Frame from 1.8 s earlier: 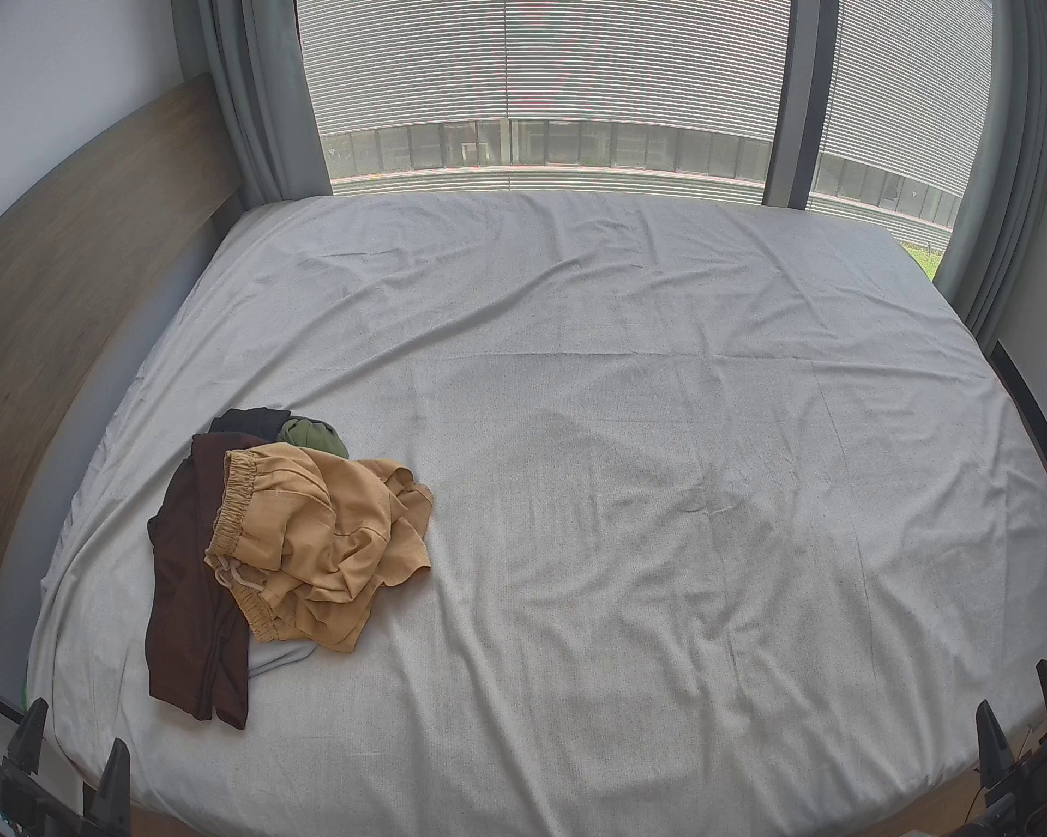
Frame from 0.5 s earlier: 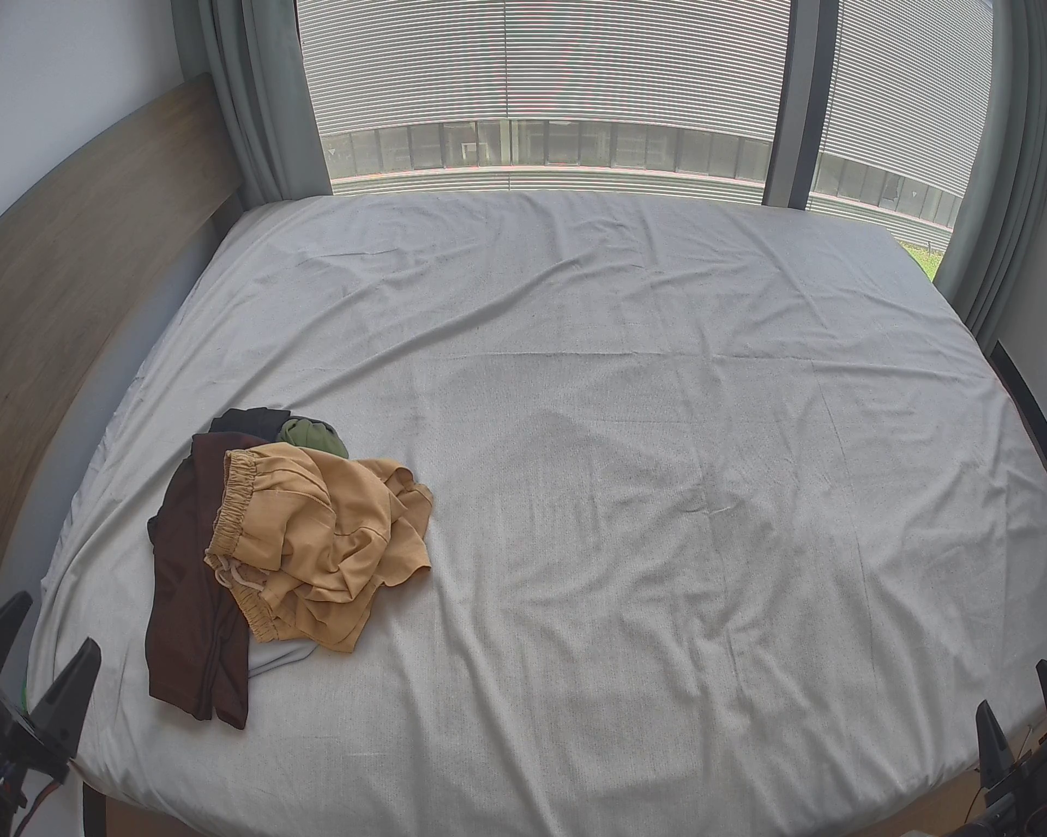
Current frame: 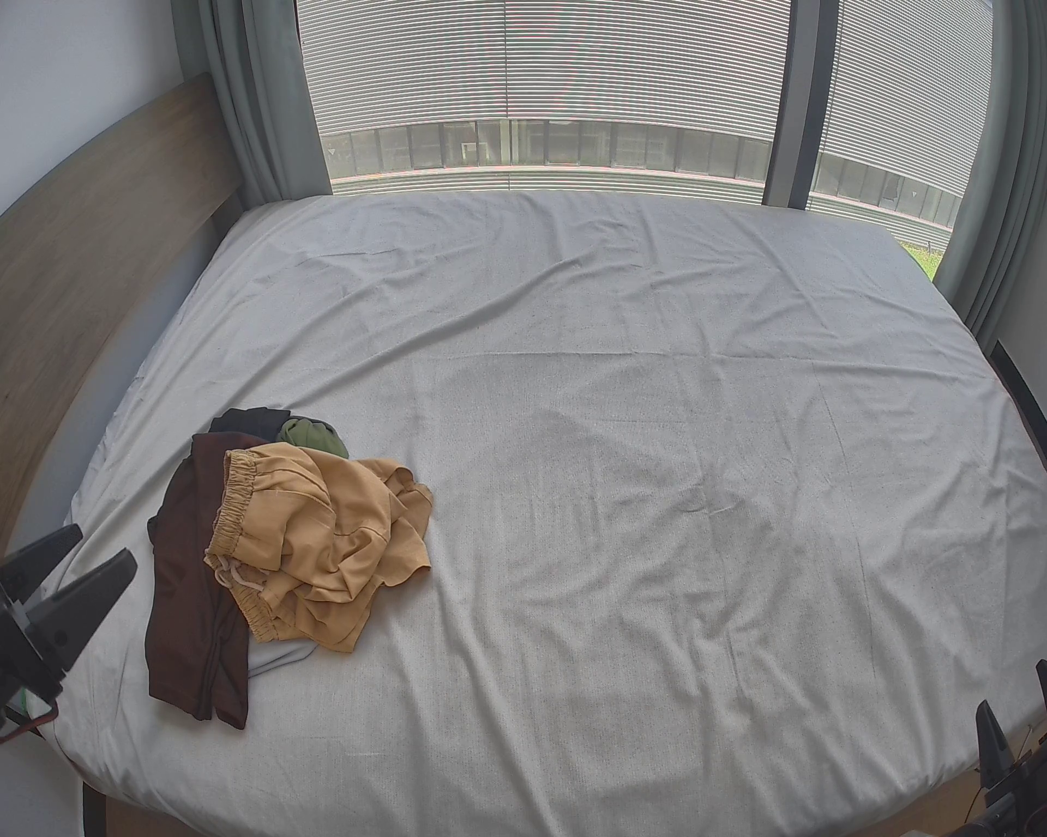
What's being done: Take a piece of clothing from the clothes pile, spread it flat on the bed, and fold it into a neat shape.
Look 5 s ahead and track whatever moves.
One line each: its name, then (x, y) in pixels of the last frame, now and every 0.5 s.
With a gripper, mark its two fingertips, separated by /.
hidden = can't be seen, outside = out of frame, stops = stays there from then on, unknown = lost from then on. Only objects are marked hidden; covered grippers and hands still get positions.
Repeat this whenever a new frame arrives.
tan drawstring shorts: (317, 541) (317, 541) (317, 541) (317, 541) (317, 541) (317, 541) (317, 541) (319, 541) (323, 539) (332, 531) (350, 521)
robot's left gripper: (74, 528)/(123, 557) (112, 437)/(166, 440) (168, 448)/(222, 441) (179, 445)/(228, 430) (203, 474)/(248, 455) (220, 488)/(265, 469) (242, 483)/(286, 462) (267, 479)/(278, 474) (290, 466)/(292, 465) (319, 434)/(322, 433) (352, 403)/(354, 402)

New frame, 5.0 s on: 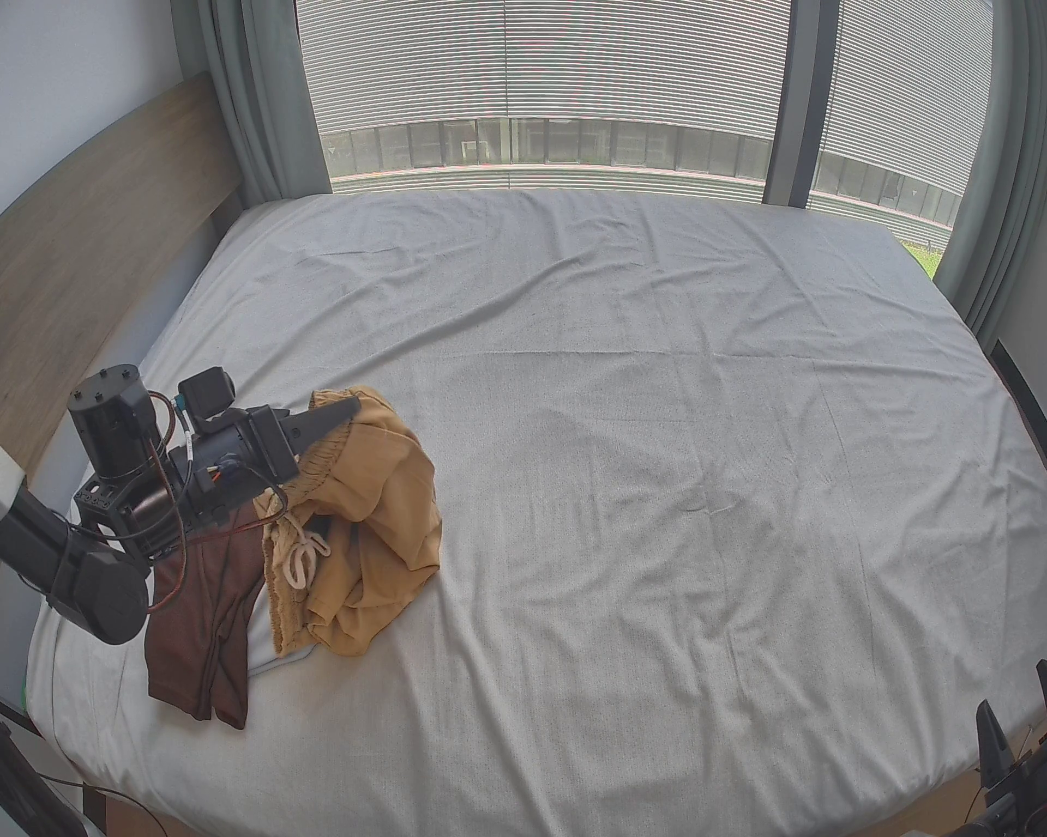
tan drawstring shorts: (350, 521) (411, 498) (472, 474) (511, 465) (544, 461) (566, 455) (573, 449) (580, 448) (581, 456) (578, 455) (575, 443)
robot's left gripper: (352, 403)/(354, 402) (413, 335)/(415, 333) (478, 271)/(480, 268) (532, 190)/(534, 186) (551, 226)/(553, 222) (574, 216)/(576, 212) (587, 198)/(590, 194) (588, 202)/(590, 198) (590, 217)/(592, 214) (591, 227)/(594, 224) (581, 210)/(583, 207)
robot's right gripper: (988, 697)/(1042, 659) (988, 697)/(1042, 659) (988, 697)/(1042, 659) (988, 697)/(1042, 659) (988, 697)/(1042, 659) (988, 697)/(1042, 659) (988, 697)/(1043, 659) (988, 697)/(1043, 659) (988, 697)/(1043, 659) (988, 697)/(1043, 659) (1029, 663)/outside

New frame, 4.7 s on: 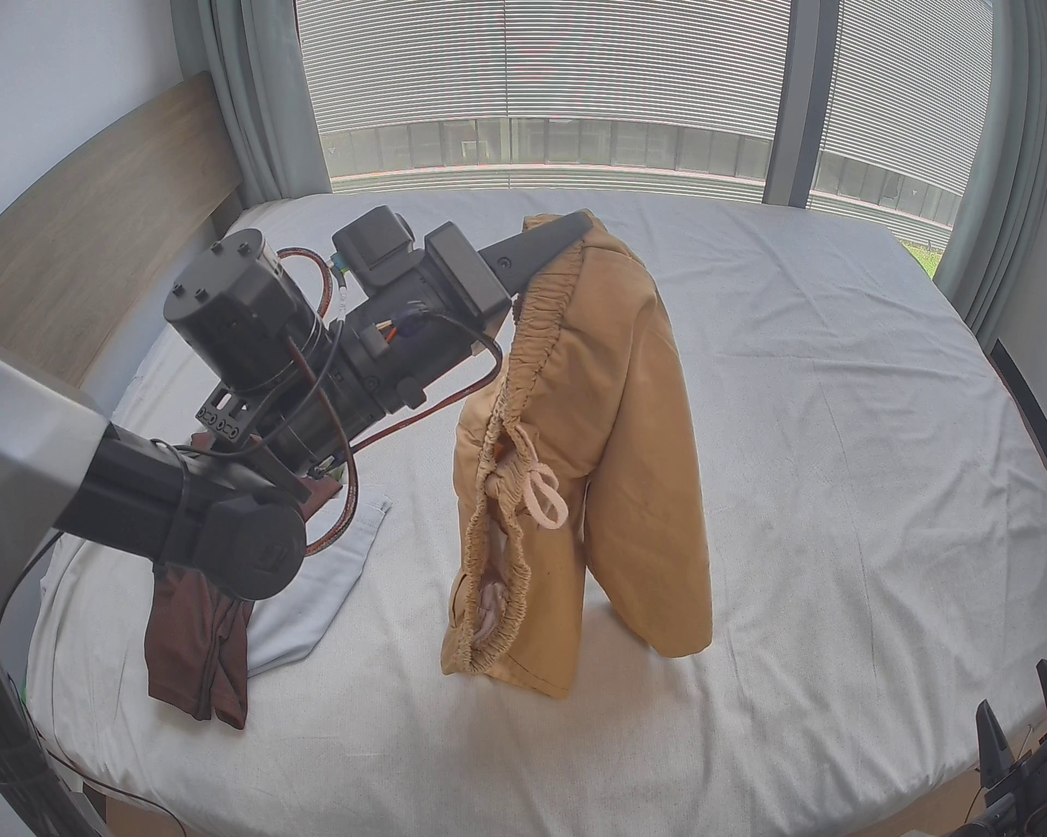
tan drawstring shorts: (578, 454) (573, 436) (569, 417) (594, 391) (553, 412) (549, 418) (545, 419) (538, 421) (531, 423) stops
robot's left gripper: (579, 220)/(582, 217) (578, 201)/(580, 198) (566, 146)/(568, 141) (585, 105)/(587, 100) (545, 169)/(547, 165) (536, 181)/(539, 178) (521, 183)/(524, 179) (512, 194)/(514, 191) (503, 193)/(506, 190) (500, 182)/(503, 179) (495, 180)/(498, 176)
robot's right gripper: (988, 697)/(1043, 659) outside (957, 553)/(984, 530) (866, 576)/(902, 558) (780, 590)/(828, 570) (695, 606)/(752, 588) (616, 613)/(674, 599) (567, 618)/(625, 612) (535, 603)/(595, 605) (515, 576)/(573, 594) (506, 589)/(563, 606)

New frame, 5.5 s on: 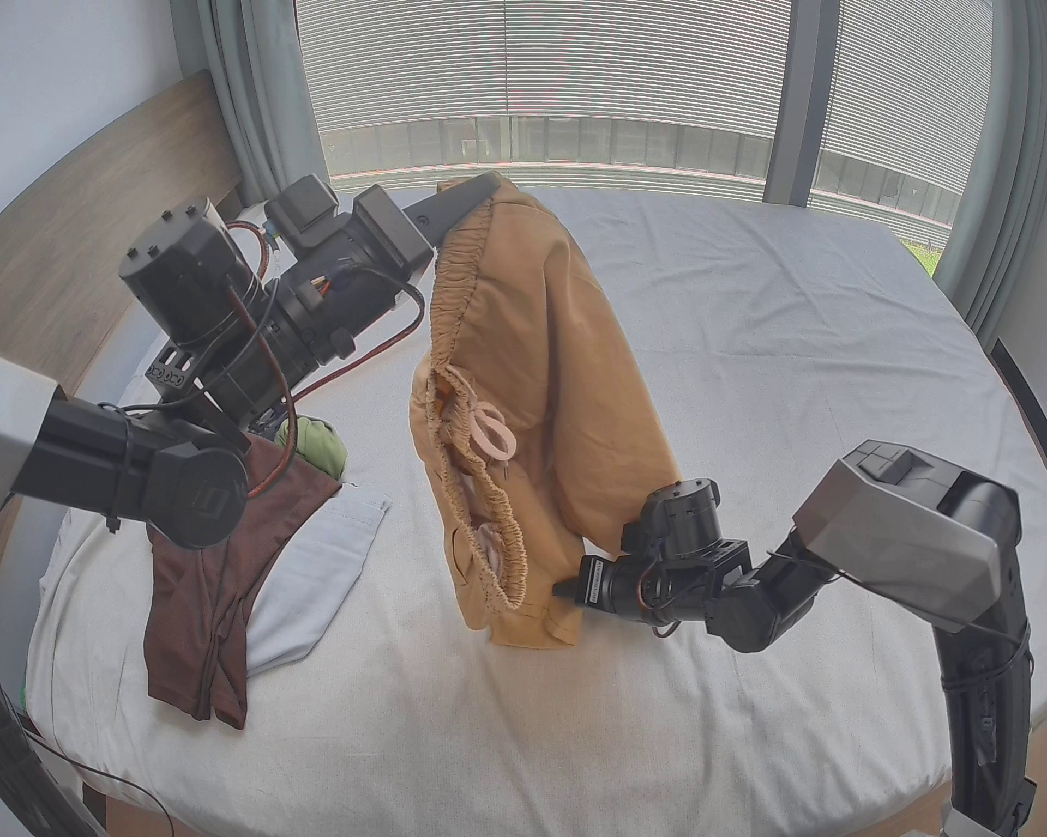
tan drawstring shorts: (532, 415) (536, 434) (516, 444) (482, 449) (484, 445) (482, 441) (481, 439) (503, 447) (520, 457) (518, 467) (513, 474)
robot's left gripper: (487, 182)/(489, 179) (470, 186)/(472, 183) (460, 202)/(462, 199) (432, 210)/(434, 207) (427, 202)/(429, 199) (423, 193)/(425, 190) (420, 190)/(422, 187) (420, 191)/(422, 187) (423, 200)/(425, 197) (427, 215)/(429, 212) (427, 225)/(429, 222)
robot's right gripper: (554, 584)/(557, 585) (626, 588)/(628, 589) (572, 600)/(585, 599) (525, 615)/(589, 609) (535, 614)/(599, 611) (526, 608)/(590, 611) (556, 597)/(559, 597) (610, 588)/(614, 588) (655, 592)/(658, 592) (661, 605)/(664, 605) (634, 602)/(694, 604)

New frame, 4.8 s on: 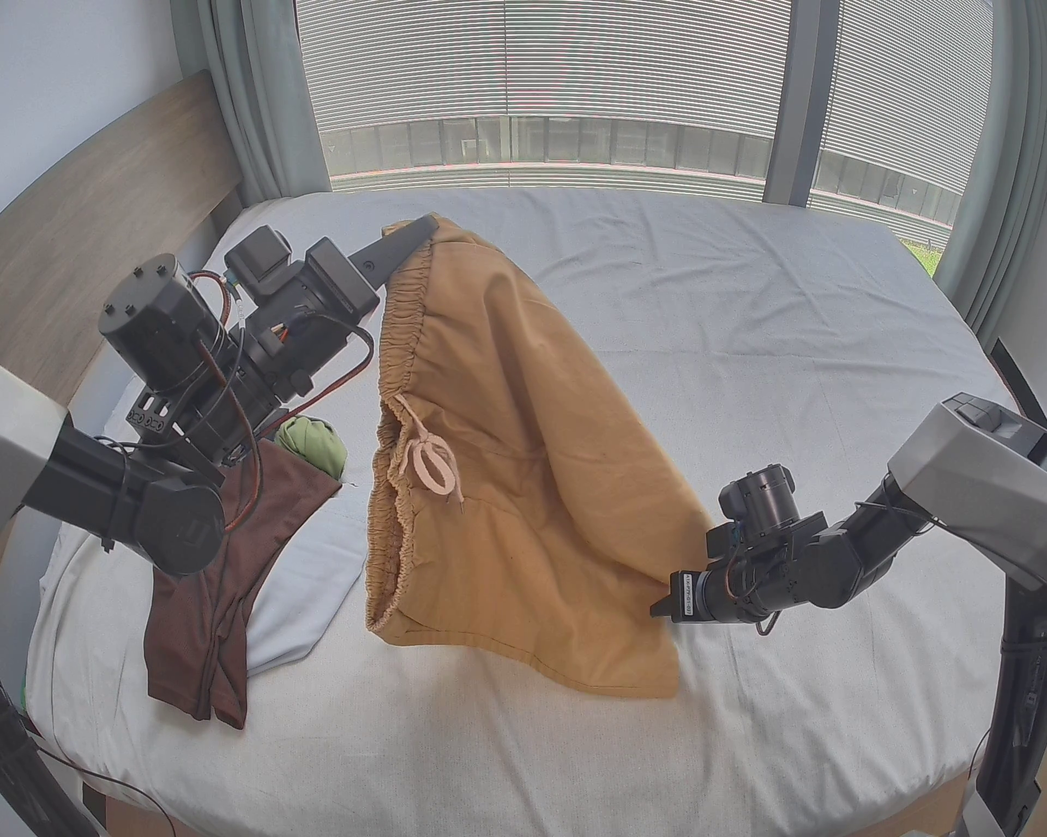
tan drawstring shorts: (517, 474) (507, 474) (502, 477) (501, 474) (499, 477) (497, 479) (497, 478) (500, 483) (508, 504) (507, 526) (507, 530)
robot's left gripper: (427, 224)/(429, 221) (425, 223)/(427, 220) (418, 232)/(420, 229) (408, 224)/(410, 221) (408, 235)/(410, 232) (409, 232)/(410, 229) (411, 230)/(413, 228) (412, 245)/(414, 243) (406, 303)/(408, 301) (396, 344)/(398, 343) (398, 352)/(400, 350)
robot's right gripper: (656, 606)/(672, 607) (652, 558)/(713, 565) (663, 507)/(707, 539) (680, 482)/(714, 527) (669, 461)/(693, 515) (665, 474)/(684, 532) (661, 491)/(681, 548) (690, 491)/(691, 494) (722, 496)/(722, 499) (683, 604)/(685, 606) (681, 564)/(706, 597)

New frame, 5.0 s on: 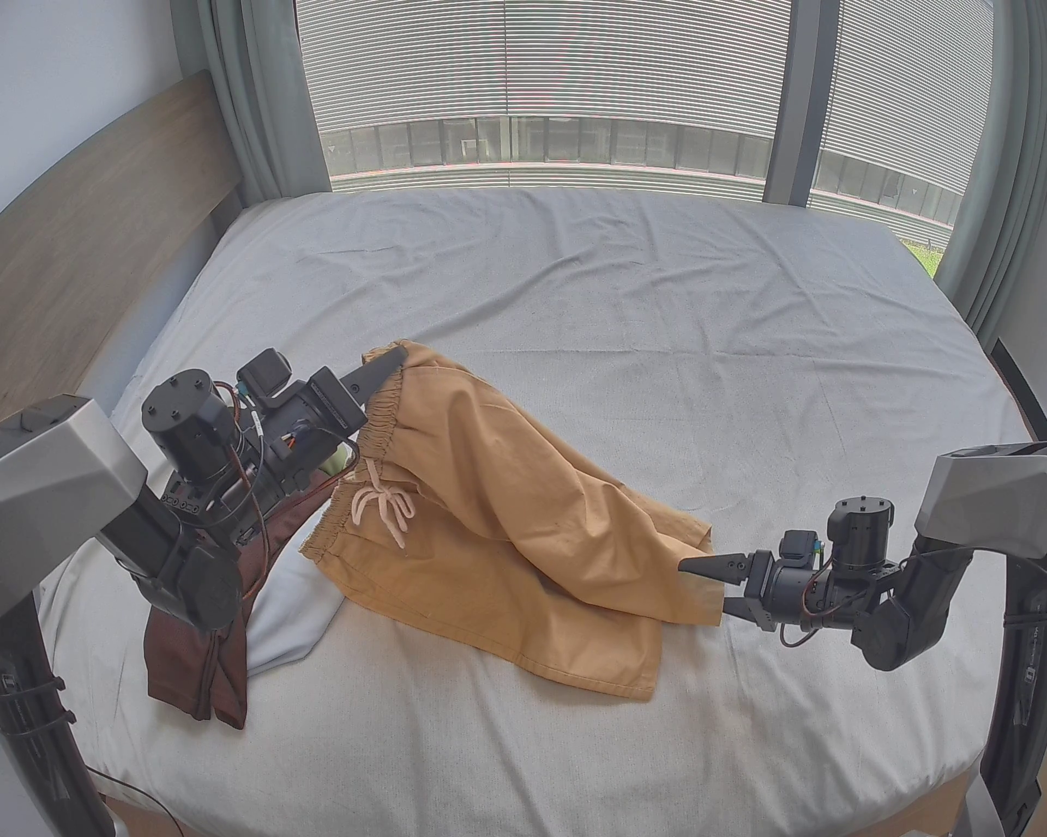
tan drawstring shorts: (507, 530) (507, 526) (507, 528) (507, 530) (508, 528) (510, 523) (518, 505) (526, 488) (531, 472) stops
robot's left gripper: (398, 352)/(400, 350) (395, 344)/(397, 342) (395, 349)/(398, 347) (396, 358)/(398, 356) (395, 357)/(397, 356) (395, 353)/(397, 351) (381, 319)/(383, 317) (371, 299)/(373, 297) (353, 279)/(354, 276) (333, 284)/(335, 282) (323, 292)/(324, 290)
robot's right gripper: (681, 564)/(706, 597) (685, 514)/(705, 560) (666, 505)/(686, 557) (670, 465)/(686, 519) (672, 503)/(678, 521) (689, 492)/(690, 494) (746, 424)/(747, 426) (792, 375)/(792, 378) (805, 356)/(805, 359) (818, 349)/(818, 352) (820, 347)/(820, 349)

